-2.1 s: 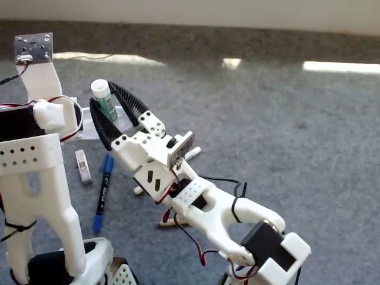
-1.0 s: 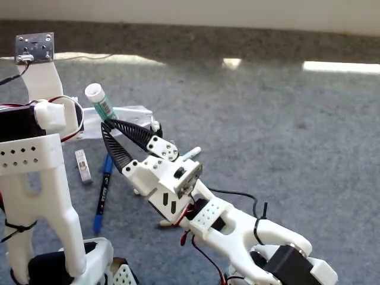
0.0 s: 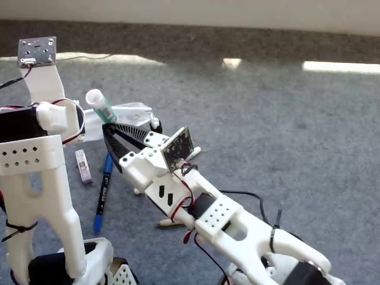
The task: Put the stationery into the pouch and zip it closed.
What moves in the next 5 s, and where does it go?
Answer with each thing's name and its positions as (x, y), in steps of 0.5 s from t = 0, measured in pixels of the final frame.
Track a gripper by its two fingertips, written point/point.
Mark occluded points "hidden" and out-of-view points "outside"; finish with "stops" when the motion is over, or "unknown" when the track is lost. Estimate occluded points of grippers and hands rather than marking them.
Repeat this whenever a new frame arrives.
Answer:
green and white glue stick: (102, 107) hidden hidden hidden (36, 129) (29, 130) (21, 131) (21, 131) (25, 131) (35, 127) hidden
white translucent zip pouch: (113, 122) (113, 122) (101, 122) (73, 126) (47, 130) (41, 131) (34, 131) (34, 131) (37, 131) (46, 128) (62, 123)
blue and black marker: (103, 192) (103, 192) (103, 192) (103, 192) (103, 192) (103, 192) (103, 192) (115, 192) (129, 195) (132, 192) (139, 189)
left gripper: (74, 130)/(75, 123) (74, 130)/(75, 123) (63, 132)/(64, 125) (36, 140)/(35, 134) (13, 149)/(11, 143) (8, 151)/(6, 145) (3, 153)/(1, 147) (3, 153)/(1, 147) (7, 152)/(5, 145) (16, 148)/(14, 141) (31, 141)/(30, 134)
right gripper: (103, 126)/(107, 123) (116, 143)/(119, 141) (125, 153)/(128, 151) (126, 172)/(132, 168) (114, 182)/(126, 176) (107, 177)/(122, 172) (100, 172)/(118, 169) (113, 170)/(121, 169) (125, 167)/(133, 166) (128, 164)/(136, 163) (135, 159)/(143, 158)

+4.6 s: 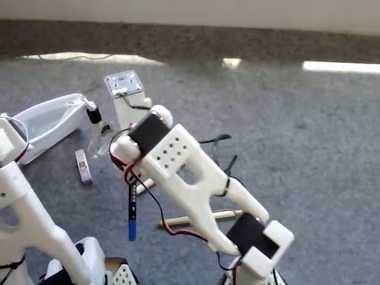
white translucent zip pouch: (47, 128) (65, 122) (76, 118) stops
blue and black marker: (132, 192) (141, 188) (141, 178) (130, 156) (120, 136) (109, 112) (94, 81) (88, 85) (90, 102) (64, 131) (64, 131)
left gripper: (18, 147)/(16, 140) (35, 140)/(33, 133) (45, 135)/(44, 129) (46, 135)/(44, 129) (46, 135)/(44, 129) (46, 135)/(44, 129) (46, 136)/(44, 129) (47, 137)/(45, 130) (45, 137)/(43, 131) stops
right gripper: (129, 163)/(137, 162) (136, 158)/(145, 157) (135, 149)/(146, 145) (124, 134)/(139, 126) (119, 119)/(136, 111) (111, 99)/(130, 90) (92, 64)/(108, 58) (83, 70)/(101, 61) (91, 91)/(124, 72) (66, 125)/(94, 93) (105, 144)/(132, 118)

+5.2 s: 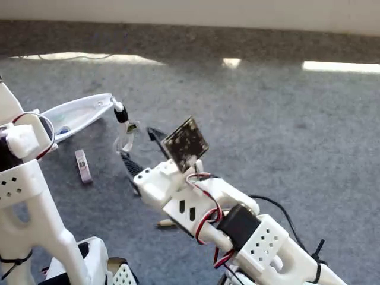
pastel pink and blue pen: hidden (167, 170) (167, 170) (167, 170) (167, 170) (171, 173) (174, 175) (176, 177) (177, 174) (175, 169) (167, 155)
right gripper: (121, 151)/(147, 128) (164, 138)/(194, 131) (178, 152)/(205, 148) (178, 151)/(202, 153) (180, 148)/(199, 157) (182, 146)/(198, 153) (184, 144)/(196, 149) (185, 142)/(194, 145) (186, 137)/(195, 139) (184, 129)/(195, 131) (177, 119)/(189, 119)

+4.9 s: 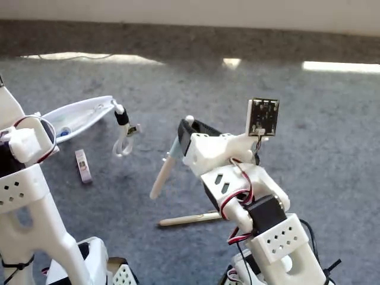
blue and black marker: (64, 133) (65, 134) (65, 135) (65, 135) (65, 135) (65, 135) (62, 136) (60, 137) (60, 137) (57, 138) (55, 137)
pastel pink and blue pen: (172, 158) (149, 143) (127, 128) (109, 115) (98, 106) (88, 102) (79, 122) (76, 126) (76, 126) (73, 127) (69, 126)
right gripper: (182, 120)/(194, 121) (156, 114)/(168, 111) (130, 109)/(142, 101) (108, 101)/(121, 91) (94, 90)/(106, 81) (81, 86)/(92, 78) (67, 102)/(84, 81) (70, 105)/(90, 79) (115, 113)/(137, 97) (156, 173)/(174, 156) (171, 215)/(182, 197)

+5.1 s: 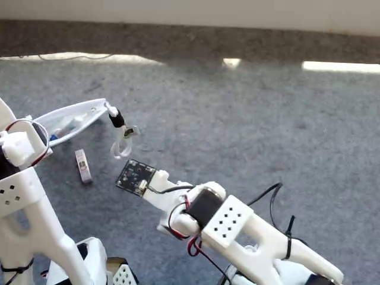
white translucent zip pouch: (69, 122) (69, 122) (69, 122) (69, 122) (69, 122) (70, 123) (74, 124) (77, 126) (79, 126) stops
blue and black marker: (54, 137) (54, 137) (54, 137) (54, 137) (54, 137) (55, 137) (57, 138) (60, 139) (61, 140) (61, 140) (67, 138)
pastel pink and blue pen: (69, 126) (69, 126) (69, 126) (69, 126) (69, 126) (70, 126) (73, 128) (75, 129) (76, 130) (77, 131) hidden
beige pen: hidden hidden hidden hidden hidden (165, 166) (139, 138) (111, 114) (86, 103) (74, 111) (72, 124)
left gripper: (39, 143)/(37, 137) (39, 143)/(37, 137) (39, 143)/(37, 137) (39, 143)/(37, 137) (39, 143)/(37, 137) (40, 143)/(38, 137) (43, 144)/(41, 137) (47, 143)/(45, 137) stops
right gripper: (173, 222)/(183, 204) (173, 228)/(180, 211) (172, 227)/(176, 217) (171, 217)/(174, 209) (161, 191)/(166, 184) (145, 156)/(153, 150) (124, 128)/(137, 121) (104, 102)/(121, 93) (80, 89)/(96, 81) (62, 100)/(75, 93) (60, 120)/(69, 113)

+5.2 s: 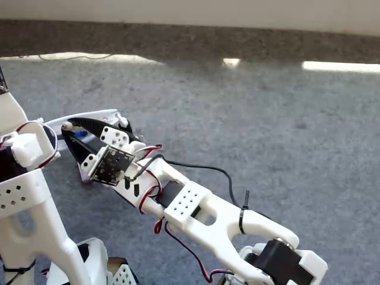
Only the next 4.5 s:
green and white glue stick: hidden (76, 125) (74, 126) (85, 123) (80, 121) (53, 127) (23, 135) (10, 138) stops
white translucent zip pouch: (80, 128) (79, 128) (78, 128) (99, 125) (84, 122) (56, 127) (26, 132) (14, 134) stops
blue and black marker: (71, 135) (64, 136) (64, 136) (78, 131) (71, 129) (46, 137) (18, 146) (7, 150) stops
pastel pink and blue pen: hidden (87, 128) (87, 128) (104, 124) (94, 121) (64, 125) (33, 130) (20, 132) stops
beige pen: (72, 128) (81, 132) (82, 132) (97, 126) (90, 123) hidden hidden hidden hidden hidden
left gripper: (47, 144)/(45, 138) (47, 144)/(45, 138) (47, 144)/(45, 138) (64, 138)/(64, 131) (50, 136)/(48, 130) outside outside outside outside outside
right gripper: (62, 127)/(69, 120) (67, 123)/(93, 93) (126, 57)/(134, 53) (129, 53)/(135, 52) (131, 52)/(136, 51) (117, 104)/(124, 101) (100, 170)/(109, 163) (87, 189)/(100, 180) (77, 176)/(95, 168) (83, 167)/(95, 164)

